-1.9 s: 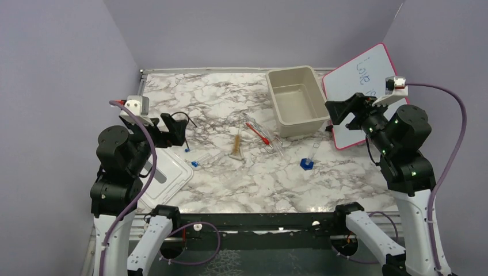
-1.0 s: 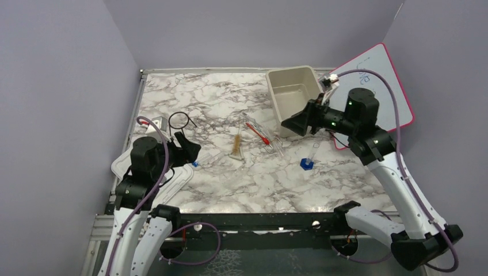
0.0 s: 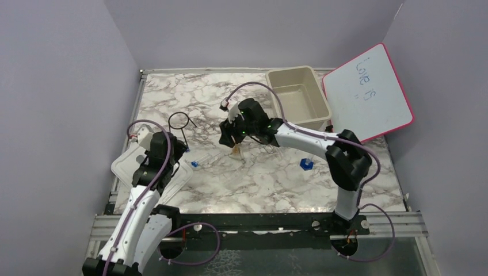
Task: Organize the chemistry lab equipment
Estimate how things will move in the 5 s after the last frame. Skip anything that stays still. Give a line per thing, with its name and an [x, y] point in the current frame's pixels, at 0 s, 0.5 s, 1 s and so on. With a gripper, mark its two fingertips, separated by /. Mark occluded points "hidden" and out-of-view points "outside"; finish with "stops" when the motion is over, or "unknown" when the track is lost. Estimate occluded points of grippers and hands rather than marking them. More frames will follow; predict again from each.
blue-capped test tube: [196, 149] [196, 149] [196, 149] [199, 148] [202, 147] [213, 143] [220, 140] [220, 140] [217, 139] [212, 137] hidden
robot's left gripper: [173, 150]/[182, 141] [157, 131]/[170, 120] [145, 121]/[161, 109] [149, 120]/[166, 109] [150, 121]/[168, 110] [184, 130]/[199, 121] [212, 142]/[219, 135] [214, 140]/[218, 135] [215, 139]/[217, 137] [210, 138]/[212, 137] [213, 150]/[215, 150]
robot's right gripper: [220, 142]/[226, 135] [197, 144]/[200, 133] [197, 152]/[198, 144] [198, 149]/[198, 147] [206, 151]/[206, 149] [217, 143]/[218, 141] [222, 144]/[222, 143] [222, 143]/[223, 141] [222, 147]/[224, 141] [228, 145]/[236, 136] [242, 150]/[253, 146]

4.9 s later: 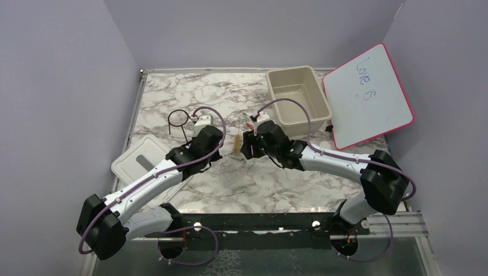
robot's left gripper: [214, 150]/[216, 150] [207, 154]/[210, 154] [210, 153]/[212, 153] [210, 155]/[213, 155] [206, 162]/[208, 161] [208, 160]/[210, 159] [199, 153]/[219, 149] [190, 139]/[202, 134] [193, 158]/[201, 154] [194, 160]/[202, 156] [191, 154]/[200, 149]
robot's right gripper: [241, 149]/[252, 145] [243, 149]/[254, 146] [243, 150]/[255, 146] [245, 148]/[256, 146] [246, 148]/[257, 146] [246, 148]/[257, 146] [245, 149]/[256, 147] [227, 143]/[236, 139] [219, 145]/[228, 141] [222, 150]/[230, 146] [222, 148]/[231, 144]

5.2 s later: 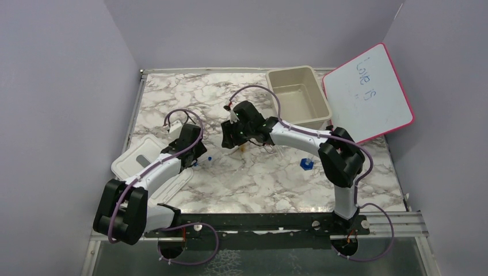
robot's left gripper: [190, 155]/[201, 148] [189, 155]/[199, 147] [189, 153]/[194, 149] [187, 153]/[196, 147] [192, 152]/[197, 148] [192, 148]/[194, 146] [193, 129]/[195, 128] [213, 120]/[215, 119] [217, 121]/[219, 120] [216, 126]/[226, 122] [206, 134]/[218, 130]
robot's right gripper: [222, 146]/[231, 142] [227, 148]/[235, 144] [228, 146]/[236, 142] [231, 149]/[240, 145] [233, 149]/[241, 145] [234, 148]/[242, 144] [230, 143]/[239, 138] [215, 138]/[223, 136] [215, 136]/[217, 135] [225, 141]/[226, 139] [231, 145]/[236, 141]

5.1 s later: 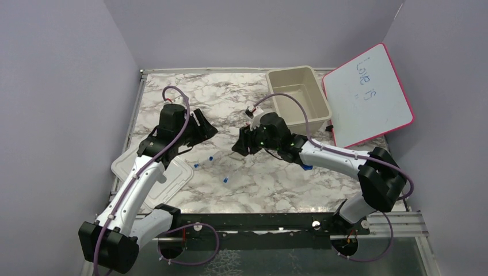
blue-capped test tube: [230, 173] [227, 172] [227, 173] [228, 175] [228, 175] [229, 174] [230, 173] [233, 171] [246, 170] [258, 169] [258, 169]
robot's left gripper: [205, 135]/[217, 130] [201, 137]/[213, 133] [193, 139]/[207, 135] [187, 139]/[200, 134] [186, 141]/[200, 137] [186, 143]/[200, 139] [187, 146]/[201, 141] [193, 150]/[206, 147] [194, 152]/[207, 148] [191, 158]/[201, 154] [199, 169]/[200, 168]
robot's right gripper: [233, 148]/[240, 144] [235, 167]/[246, 165] [228, 162]/[235, 162] [229, 166]/[234, 166] [228, 166]/[238, 165] [230, 170]/[236, 170] [232, 169]/[236, 168] [234, 156]/[237, 156] [253, 156]/[256, 156] [252, 157]/[262, 154] [245, 148]/[253, 146]

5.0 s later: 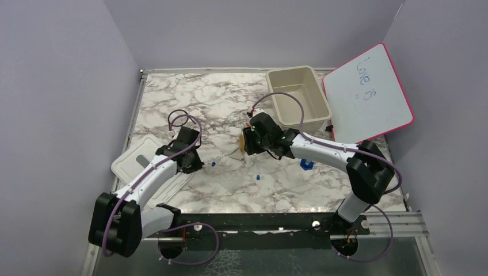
robot's left gripper: [198, 168]/[200, 167] [205, 172]/[206, 172] [207, 166]/[208, 165] [191, 144]/[193, 143] [185, 145]/[188, 144] [183, 144]/[185, 143] [176, 135]/[179, 134] [175, 135]/[178, 133] [173, 135]/[177, 133] [174, 133]/[182, 130] [197, 135]/[212, 133]
robot's right gripper: [245, 148]/[254, 146] [233, 152]/[240, 148] [226, 161]/[232, 157] [221, 164]/[224, 161] [217, 163]/[221, 161] [214, 166]/[221, 161] [213, 164]/[217, 161] [212, 163]/[215, 160] [208, 167]/[214, 161] [215, 156]/[228, 149] [262, 166]/[274, 165]

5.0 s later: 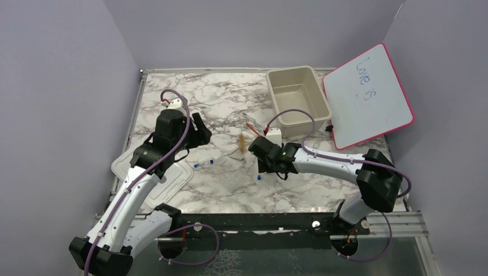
blue-capped test tube: [258, 169] [259, 169] [257, 165] [242, 147] [239, 145] [240, 135] [242, 107] [239, 85] [238, 86] [237, 88] [236, 100]
robot's left gripper: [195, 135]/[210, 132] [206, 136]/[222, 134] [210, 138]/[225, 136] [226, 137]/[240, 134] [236, 141]/[238, 140] [237, 139]/[238, 139] [235, 101]/[235, 101] [230, 82]/[231, 81] [230, 82]/[230, 81] [230, 85]/[230, 84] [219, 93]/[226, 84]
robot's right gripper: [263, 166]/[275, 165] [258, 171]/[266, 170] [260, 169]/[262, 168] [242, 148]/[243, 146] [239, 149]/[240, 147] [235, 151]/[245, 142] [249, 101]/[258, 106] [243, 89]/[242, 93] [241, 87]/[241, 91] [240, 86]/[240, 88] [241, 97]/[241, 98]

